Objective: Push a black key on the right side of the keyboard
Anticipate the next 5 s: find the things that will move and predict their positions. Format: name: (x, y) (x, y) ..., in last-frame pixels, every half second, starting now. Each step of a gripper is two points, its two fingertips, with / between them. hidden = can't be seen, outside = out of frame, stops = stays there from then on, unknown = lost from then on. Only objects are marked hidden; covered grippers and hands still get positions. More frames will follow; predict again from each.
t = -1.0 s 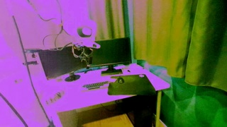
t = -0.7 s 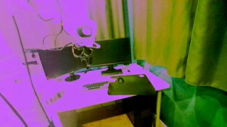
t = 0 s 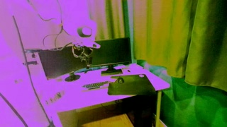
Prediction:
robot gripper: (87, 68)/(88, 68) (88, 69)/(90, 69) (93, 70)/(96, 69) (97, 71)/(99, 71) (100, 73)/(102, 73) (102, 75)/(104, 75) (104, 77)/(105, 77) (105, 80)/(106, 80) (105, 83)/(107, 82) (106, 83)/(107, 82) (105, 75)/(106, 74)

